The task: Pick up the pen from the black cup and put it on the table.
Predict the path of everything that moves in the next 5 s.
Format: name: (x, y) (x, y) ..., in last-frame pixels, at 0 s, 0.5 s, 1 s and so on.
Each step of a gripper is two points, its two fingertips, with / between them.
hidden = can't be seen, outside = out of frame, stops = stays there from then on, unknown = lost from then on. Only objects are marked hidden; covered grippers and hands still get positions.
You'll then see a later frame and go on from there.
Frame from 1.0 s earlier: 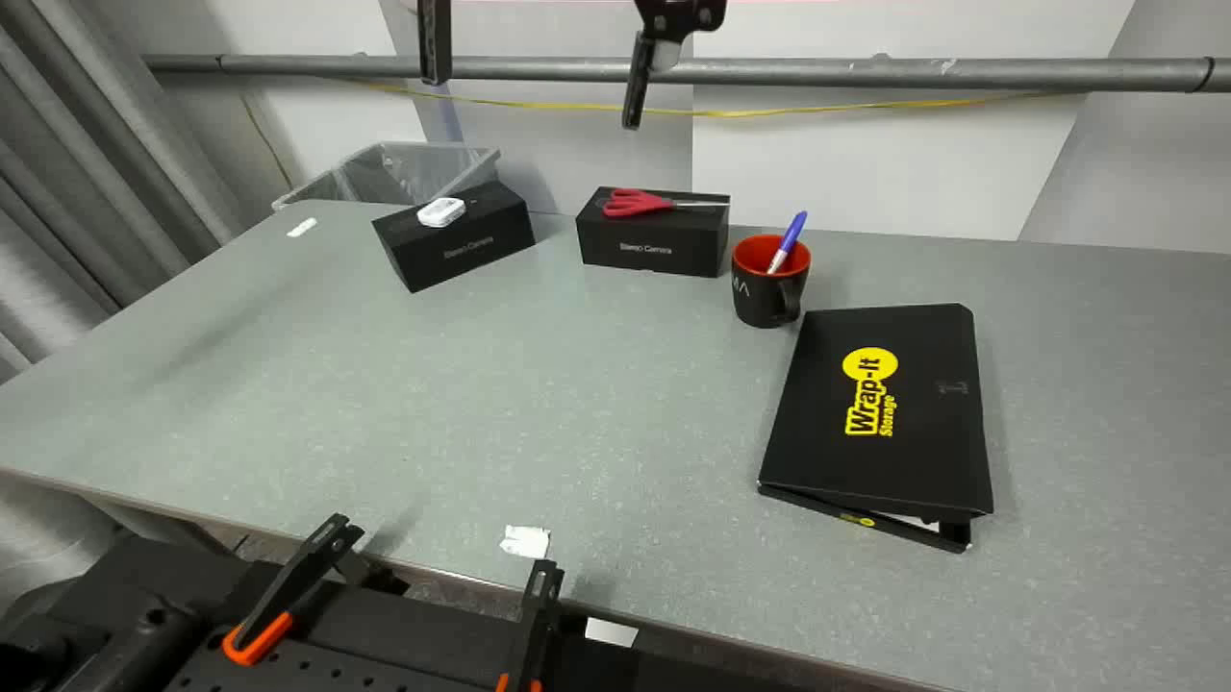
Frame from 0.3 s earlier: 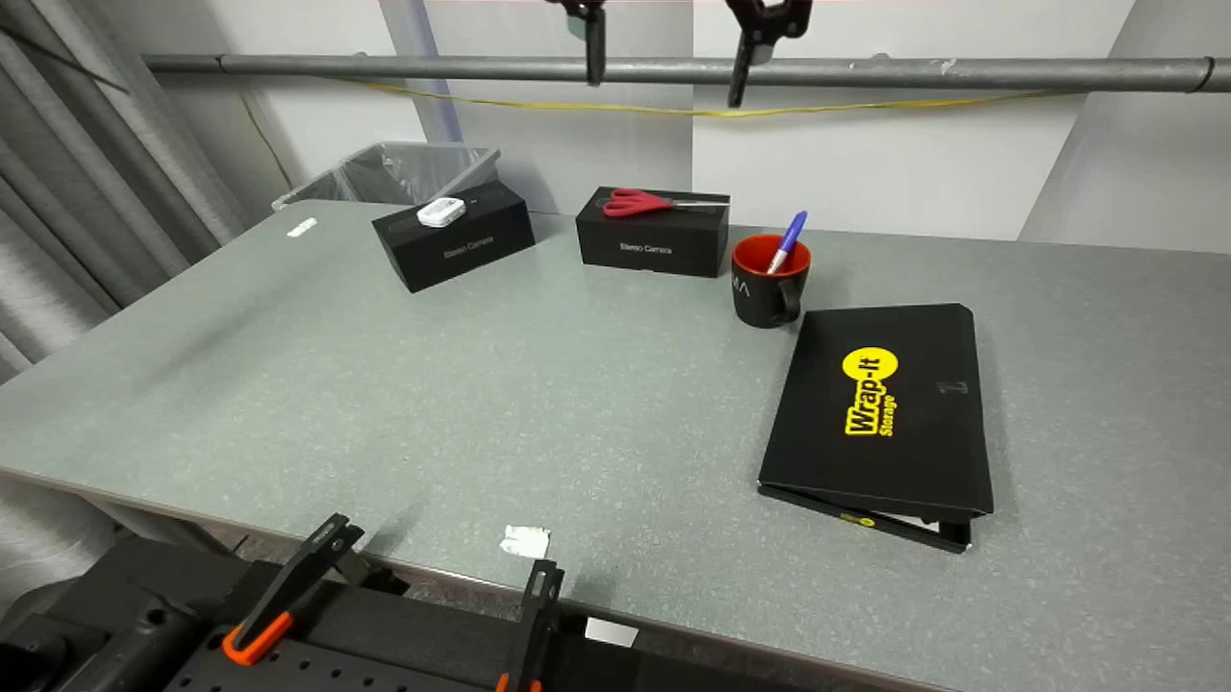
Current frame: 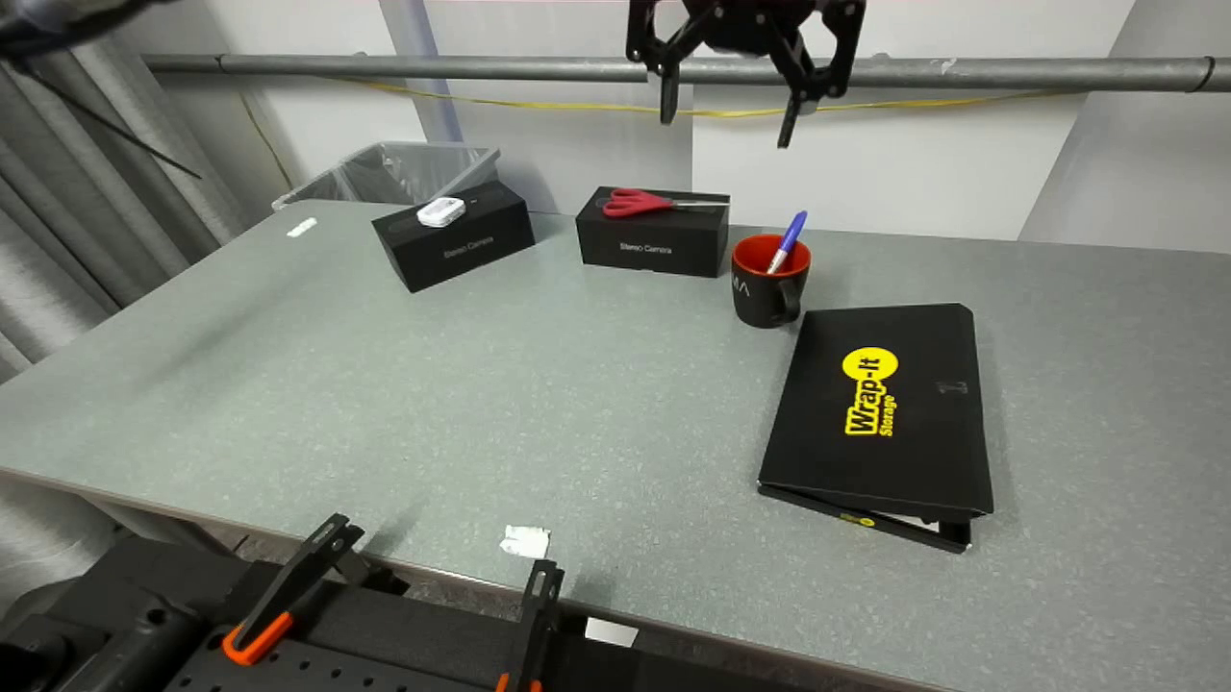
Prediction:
blue-capped marker pen: (779, 259) (779, 259) (779, 259) (779, 259) (779, 259) (777, 259) (776, 258) (786, 207) (781, 166) (710, 250) (638, 333)
robot gripper: (665, 123)/(783, 146) (681, 126)/(794, 149) (696, 169)/(791, 190) (728, 206)/(809, 227) (750, 208)/(825, 231) (769, 210)/(817, 225) (789, 212)/(809, 219) (808, 158)/(819, 162) (802, 113)/(813, 117) (721, 200)/(733, 204) (640, 286)/(653, 290)

